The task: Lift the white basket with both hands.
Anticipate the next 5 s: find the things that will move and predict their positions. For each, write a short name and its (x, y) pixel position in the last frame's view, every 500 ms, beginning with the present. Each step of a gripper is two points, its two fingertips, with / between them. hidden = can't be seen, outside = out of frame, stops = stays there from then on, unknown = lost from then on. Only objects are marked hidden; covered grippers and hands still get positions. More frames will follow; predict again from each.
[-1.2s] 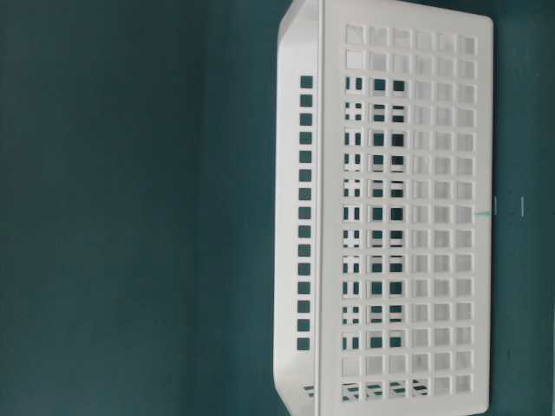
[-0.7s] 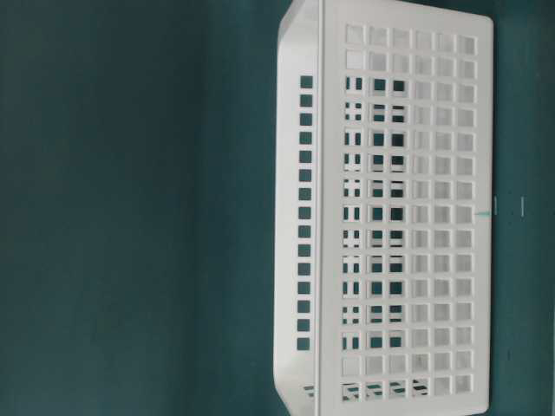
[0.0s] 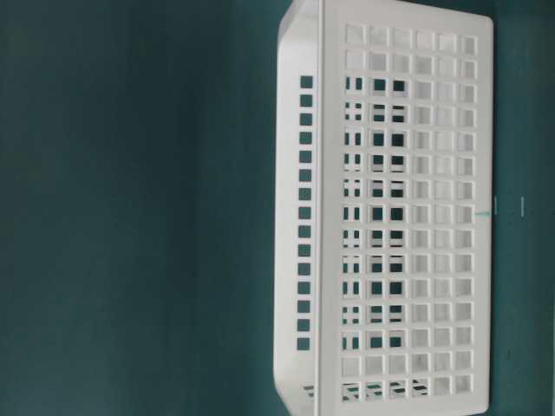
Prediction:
white plastic basket: (382, 209) (382, 209) (382, 209) (382, 209) (382, 209) (382, 209) (382, 208) (382, 207) (367, 205) (354, 207) (370, 214)
left gripper: outside outside outside outside (253, 374)/(254, 380) (350, 347)/(351, 355) (363, 360)/(360, 380) (377, 373)/(370, 405) (365, 378)/(356, 414) (350, 383)/(342, 414) (360, 399)/(351, 414)
right gripper: outside (239, 0)/(239, 0) (251, 18)/(251, 15) (262, 39)/(262, 32) (293, 53)/(293, 47) (354, 73)/(354, 65) (367, 59)/(367, 51) (381, 46)/(379, 36) (371, 38)/(369, 28) (357, 38)/(356, 28) (371, 34)/(370, 20)

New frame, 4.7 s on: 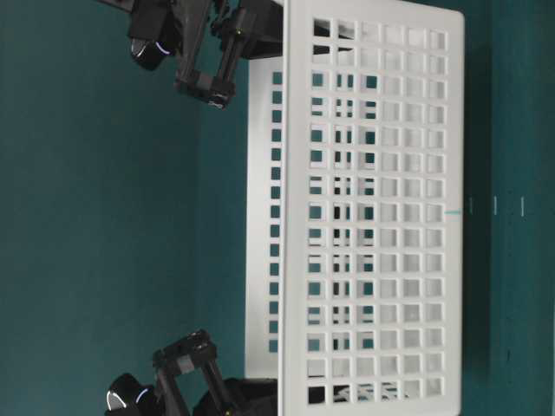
white plastic basket: (353, 209) (382, 218) (412, 217) (437, 216) (453, 215) (467, 214) (470, 215) stops
left gripper: (350, 387)/(342, 414) (368, 408)/(358, 414) (395, 413)/(384, 414) (419, 414)/(407, 414) (437, 414)/(424, 414) (452, 414)/(439, 414) (457, 414)/(444, 414) (463, 414)/(450, 414) (467, 405)/(465, 414) (413, 396)/(413, 412) outside
right gripper: (356, 39)/(355, 29) (383, 31)/(382, 13) (406, 12)/(404, 5) (427, 0)/(424, 0) (443, 0)/(439, 0) (457, 0)/(452, 0) (464, 0)/(460, 0) (471, 0)/(467, 0) (478, 21)/(475, 14) (427, 27)/(426, 15) (299, 0)/(297, 0)

